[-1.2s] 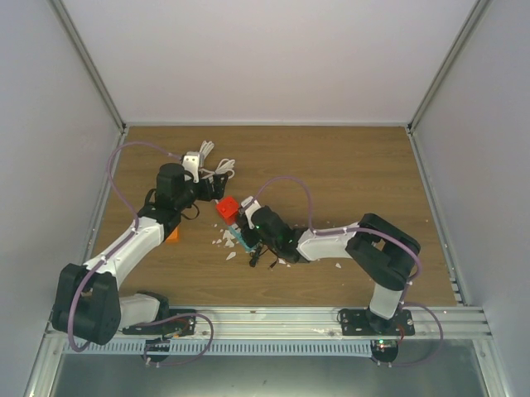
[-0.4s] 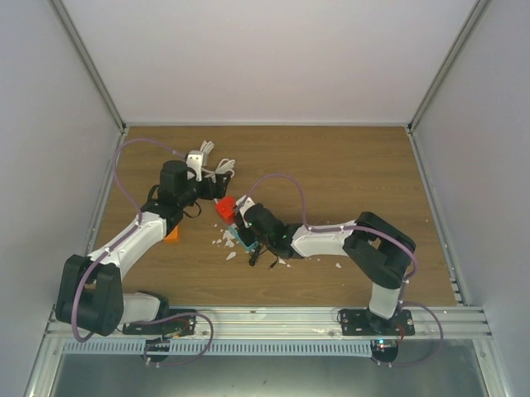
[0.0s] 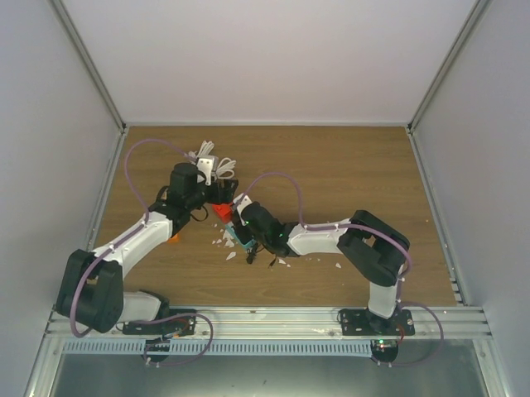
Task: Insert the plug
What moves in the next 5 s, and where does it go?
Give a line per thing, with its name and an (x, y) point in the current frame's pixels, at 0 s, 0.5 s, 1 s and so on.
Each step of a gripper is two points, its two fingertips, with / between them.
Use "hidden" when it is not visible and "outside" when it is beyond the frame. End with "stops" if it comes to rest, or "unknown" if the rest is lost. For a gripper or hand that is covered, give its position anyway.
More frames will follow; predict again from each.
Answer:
robot's left gripper: (214, 179)/(237, 183) (229, 194)/(229, 194) (234, 200)/(235, 200) (232, 200)/(233, 200) (236, 199)/(236, 199) stops

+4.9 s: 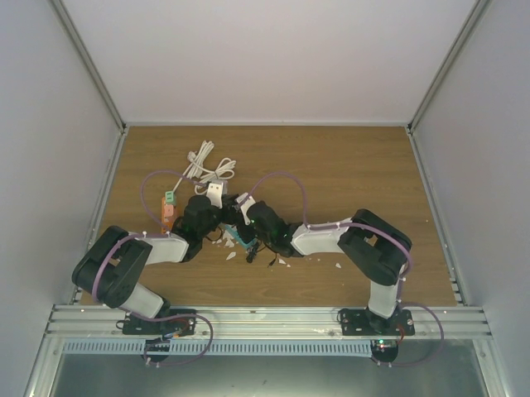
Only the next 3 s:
black plug adapter: (239, 219) (239, 219) (239, 219) (237, 214) (237, 200) (242, 189) (243, 189)
teal power strip: (235, 232) (235, 232) (236, 232) (236, 225) (236, 208) (240, 198) (241, 198)
red cube adapter: hidden hidden (228, 206) (227, 201) (228, 185) (234, 176) (234, 176)
bundled white cord: (211, 166) (211, 166) (211, 166) (210, 164) (208, 158) stops
robot's left gripper: (238, 198)/(238, 198) (237, 199)/(237, 199) (213, 195)/(239, 198) (181, 181)/(210, 178) (169, 191)/(196, 183) (170, 190)/(197, 183) (187, 186)/(212, 184)
robot's right gripper: (235, 221)/(241, 217) (235, 221)/(241, 217) (237, 221)/(244, 217) (237, 219)/(244, 215) (238, 194)/(245, 191) (242, 196)/(256, 190) (262, 188)/(291, 178)

